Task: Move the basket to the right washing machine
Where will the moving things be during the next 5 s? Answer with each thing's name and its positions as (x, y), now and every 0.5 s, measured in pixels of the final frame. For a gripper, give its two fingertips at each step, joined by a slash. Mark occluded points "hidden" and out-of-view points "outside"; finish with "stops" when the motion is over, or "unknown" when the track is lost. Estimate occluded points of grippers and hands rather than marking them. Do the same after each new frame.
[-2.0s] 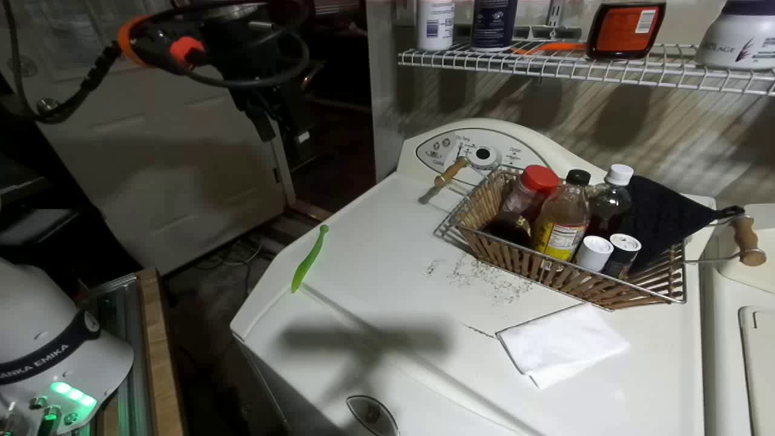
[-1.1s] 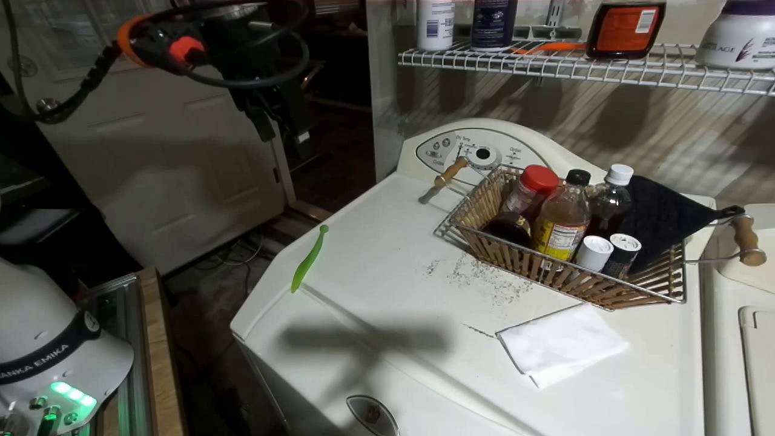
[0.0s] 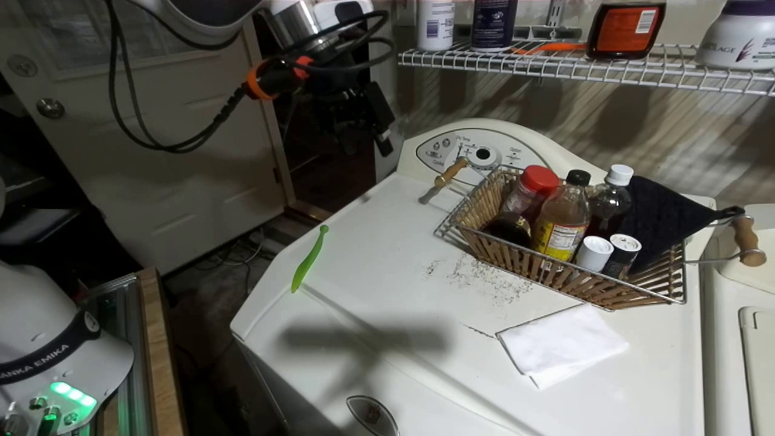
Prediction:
wicker and wire basket with bottles: (581, 240) (581, 240) (581, 240) (581, 240) (581, 240) (581, 240) (581, 240) (581, 240) (581, 240) (586, 243) (605, 264)
white folded cloth: (563, 345) (563, 345) (563, 345) (563, 345) (563, 345) (563, 345) (563, 345) (563, 345) (563, 345) (563, 345) (557, 362)
gripper: (390, 154)/(356, 154) (447, 171)/(410, 174) (451, 173)/(413, 176) (461, 193)/(423, 198) (473, 204)/(434, 210) (476, 213)/(449, 216) (477, 220)/(456, 220) (477, 222)/(469, 221) (474, 228)/(471, 228) (476, 228)/(473, 228) (489, 237)/(486, 237)

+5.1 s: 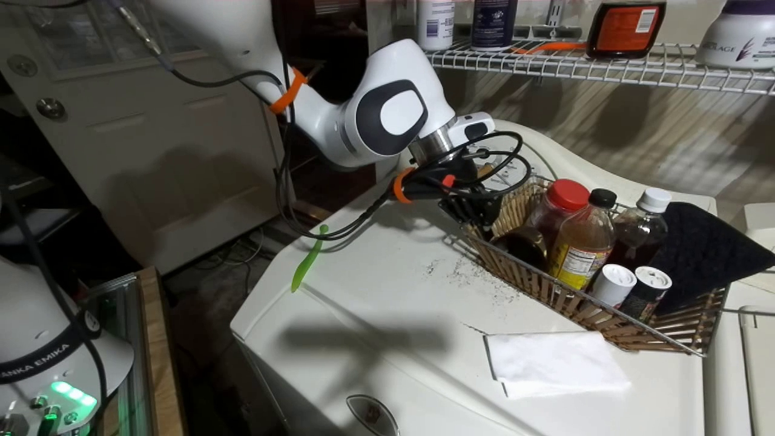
wicker and wire basket with bottles: (608, 266) (622, 277) (633, 283) (644, 283) (660, 282) (686, 282) (712, 289) (735, 300) (748, 310) (762, 320) (765, 312)
gripper: (490, 238)/(487, 238) (500, 243)/(497, 243) (508, 247)/(505, 247) (515, 248)/(511, 249) (534, 247)/(531, 247) (553, 245)/(549, 246) (590, 251)/(585, 252) (622, 267)/(616, 268) (654, 282)/(648, 283) (684, 303)/(677, 302) (686, 303)/(679, 302)

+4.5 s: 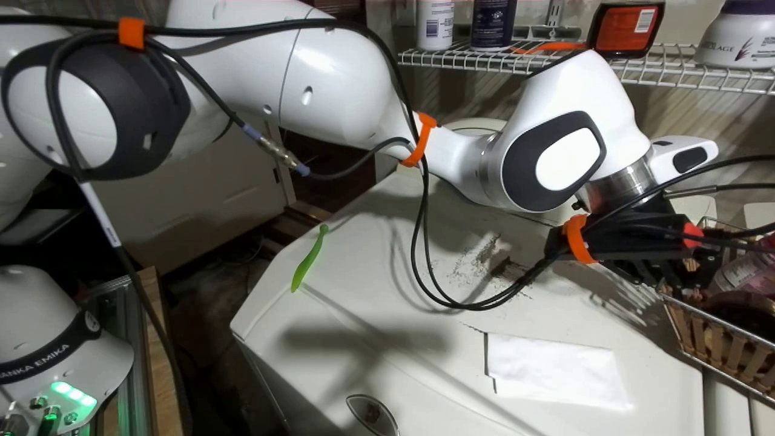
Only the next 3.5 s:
wicker and wire basket with bottles: (763, 321) (765, 311) (768, 303) (768, 303) (764, 303) stops
gripper: (686, 304)/(678, 303) (686, 302)/(679, 302) (741, 255)/(689, 259) outside/(690, 240) (764, 240)/(670, 250) (695, 230)/(611, 232) (587, 187)/(520, 175) (477, 167)/(436, 140)

